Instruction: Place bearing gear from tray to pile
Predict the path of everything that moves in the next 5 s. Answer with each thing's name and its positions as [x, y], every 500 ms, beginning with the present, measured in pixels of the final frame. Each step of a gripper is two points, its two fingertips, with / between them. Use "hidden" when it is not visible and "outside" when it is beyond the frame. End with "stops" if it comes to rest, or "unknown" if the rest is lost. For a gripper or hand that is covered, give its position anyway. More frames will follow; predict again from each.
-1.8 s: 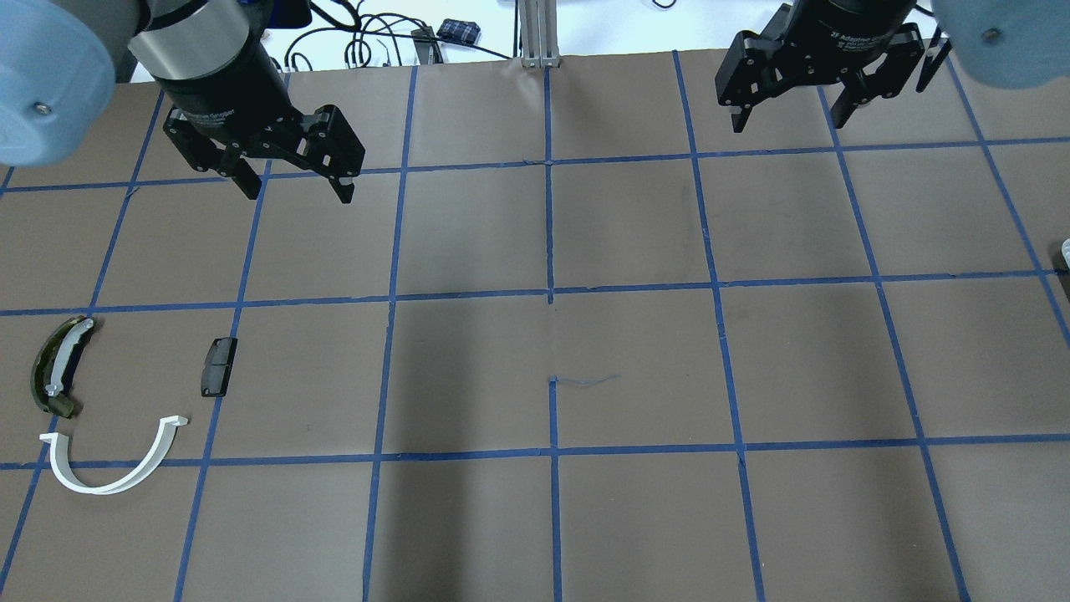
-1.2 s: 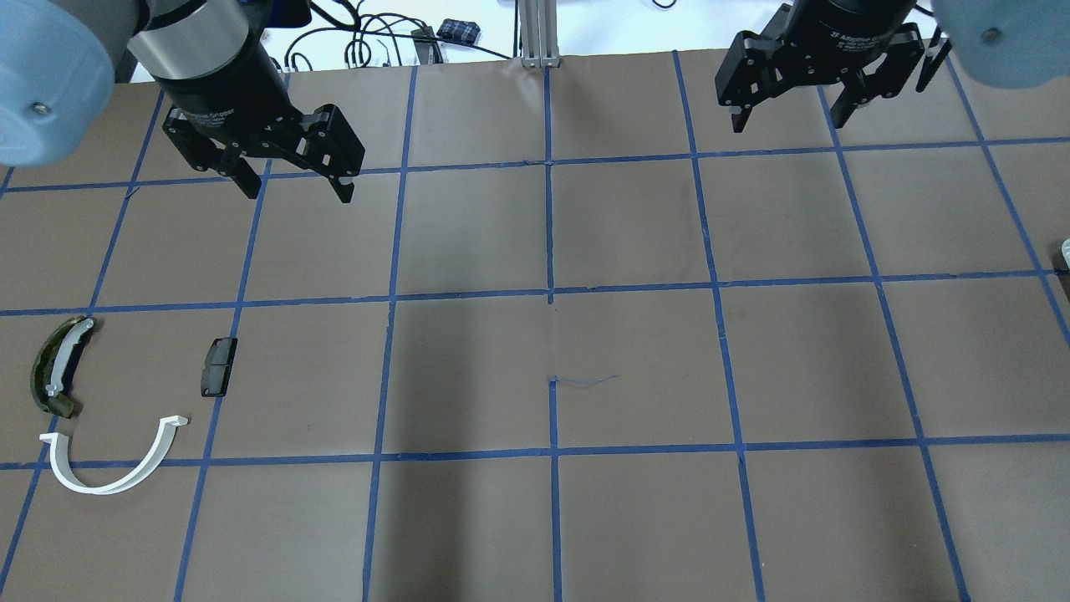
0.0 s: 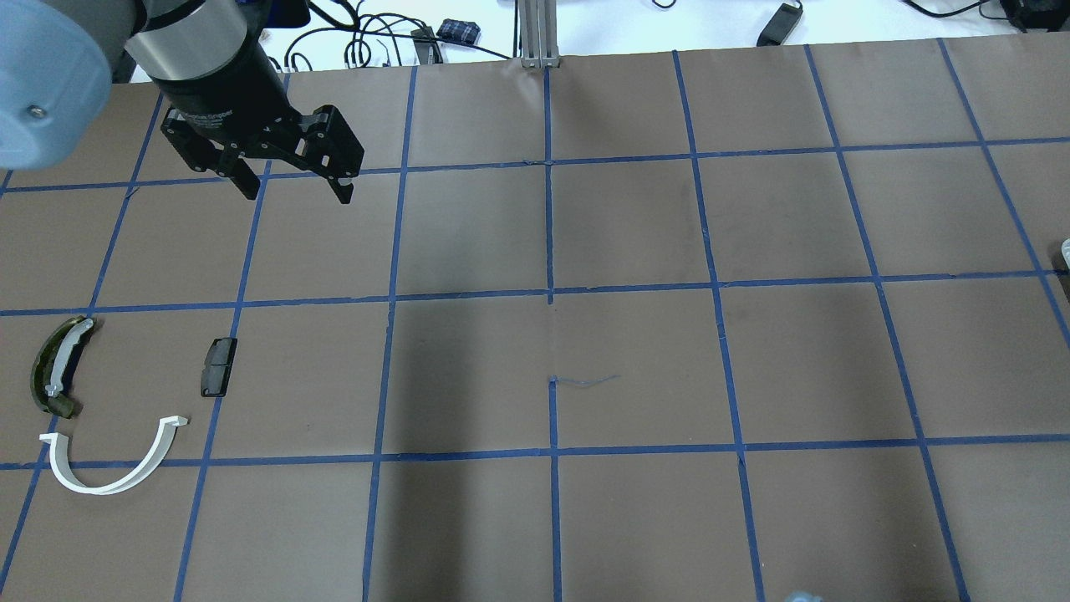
robot's right gripper: outside outside outside outside outside outside outside outside outside [1064, 200]/outside [837, 177]/[849, 167]

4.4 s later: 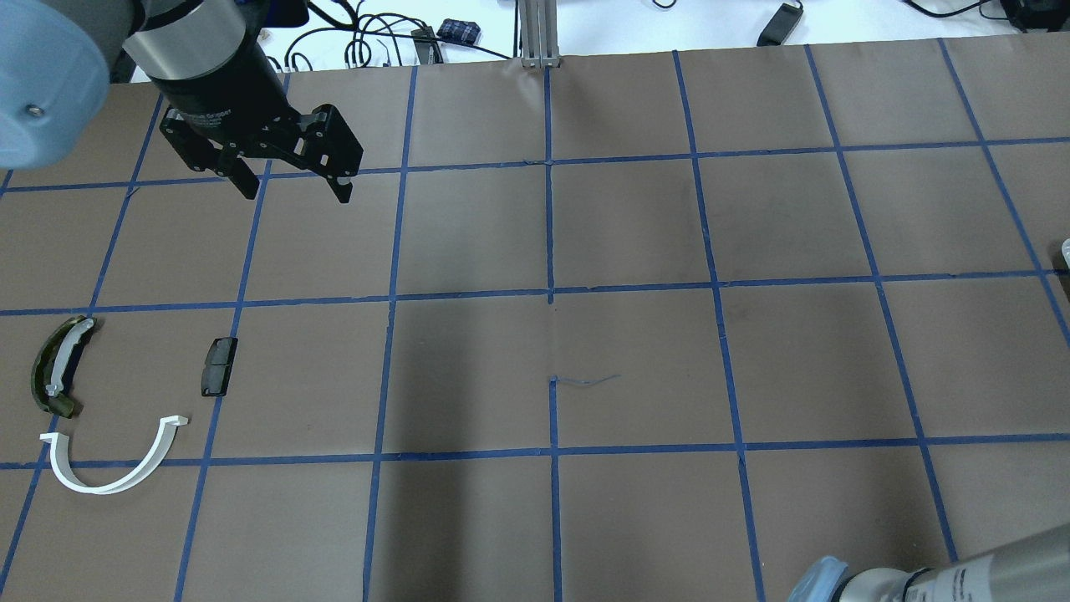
small black bearing gear: hidden [859, 176] [752, 196] [633, 219] [555, 252] [545, 273] stops
robot's left gripper: [260, 193]/[345, 195] [260, 193]/[345, 195] [260, 193]/[345, 195] [260, 193]/[345, 195] [260, 193]/[345, 195] [260, 193]/[345, 195] [261, 193]/[346, 196] [373, 225]/[446, 227] [520, 272]/[583, 267] [514, 269]/[572, 267] [514, 264]/[566, 263]
robot's right gripper: outside [882, 176]/[893, 166] [717, 188]/[730, 181] [608, 211]/[622, 207] [549, 255]/[563, 252] [561, 252]/[594, 247] [673, 196]/[733, 183] [861, 156]/[930, 142] [1014, 180]/outside outside outside

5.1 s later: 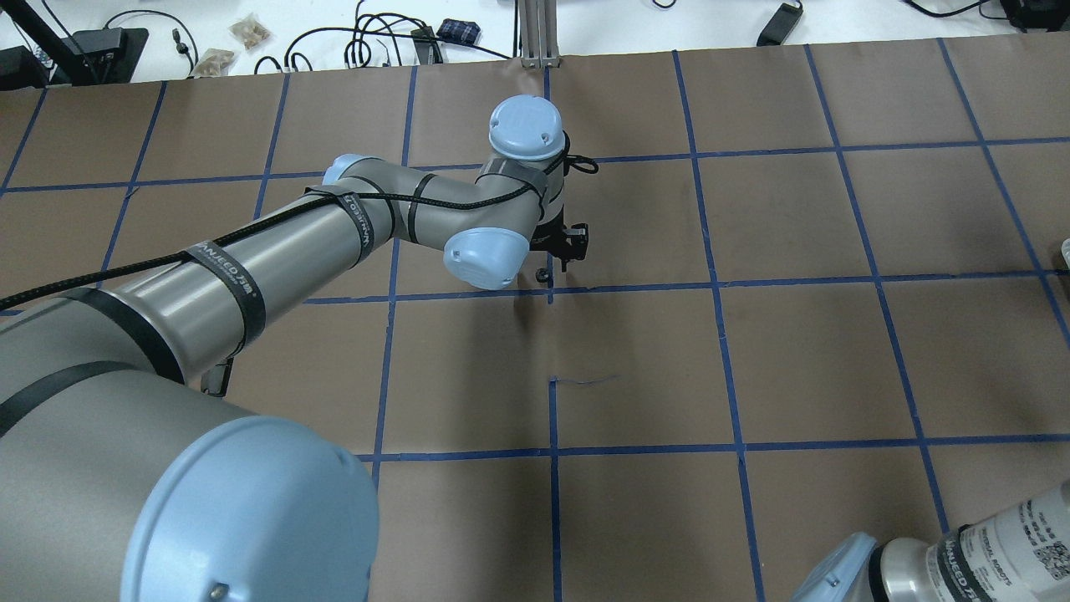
small black bearing gear: [543, 274] [539, 272] [504, 262] [338, 256] [186, 257] [145, 331] [142, 356] [149, 367] [154, 375] stops
small black bearing gear: hidden hidden hidden hidden hidden hidden hidden hidden [718, 226] [595, 265] [553, 294]
robot's left gripper: [515, 265]/[563, 265] [527, 275]/[545, 275] [495, 256]/[510, 257] [330, 220]/[345, 224] [179, 256]/[194, 259] [135, 330]/[149, 330] [136, 365]/[149, 365] [124, 355]/[159, 353] [119, 294]/[169, 290] [186, 247]/[235, 244] [238, 226]/[291, 223]
robot's right gripper: outside outside outside outside outside outside [1040, 200]/[1060, 198] [893, 201]/[914, 202] [713, 227]/[733, 228] [589, 270]/[606, 268] [551, 298]/[568, 295]

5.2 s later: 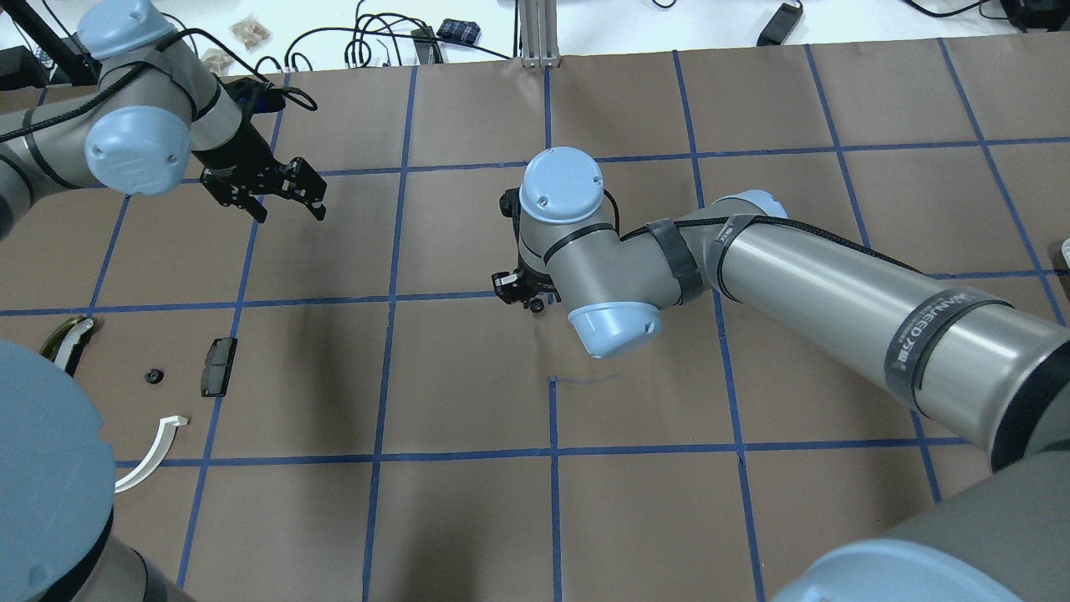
robot's left gripper: [268, 218]/[322, 215] [327, 215]/[384, 209] [435, 239]/[497, 227] [497, 294]/[557, 282] [503, 322]/[559, 311] [510, 312]/[563, 301] [525, 310]/[548, 305] [507, 294]/[526, 291] [367, 263]/[386, 263] [224, 291]/[240, 295] [163, 349]/[179, 352]
robot's right gripper: [533, 306]/[561, 300] [539, 248]/[602, 239] [649, 165]/[735, 160] [678, 182]/[765, 177] [722, 163]/[813, 158] [732, 164]/[825, 160] [726, 162]/[819, 162] [738, 160]/[832, 157] stops

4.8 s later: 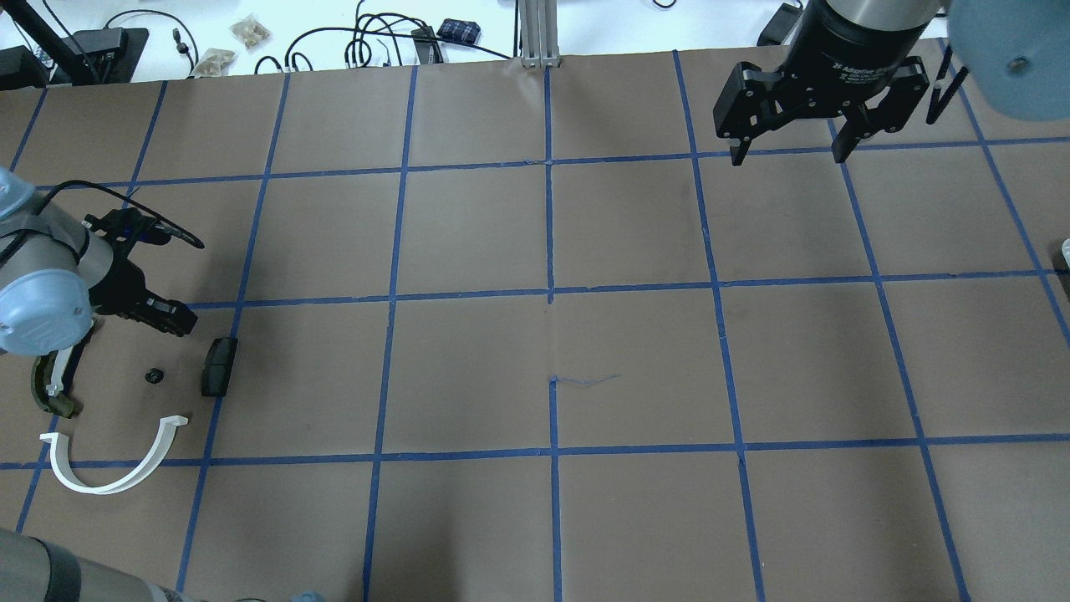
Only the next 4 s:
robot's left gripper: [173, 328]/[189, 332] [161, 361]/[177, 364] [162, 367]/[178, 370] [142, 356]/[182, 364] [150, 281]/[205, 294] [215, 230]/[281, 233] [246, 192]/[326, 187] [257, 182]/[340, 179] [257, 195]/[341, 197]

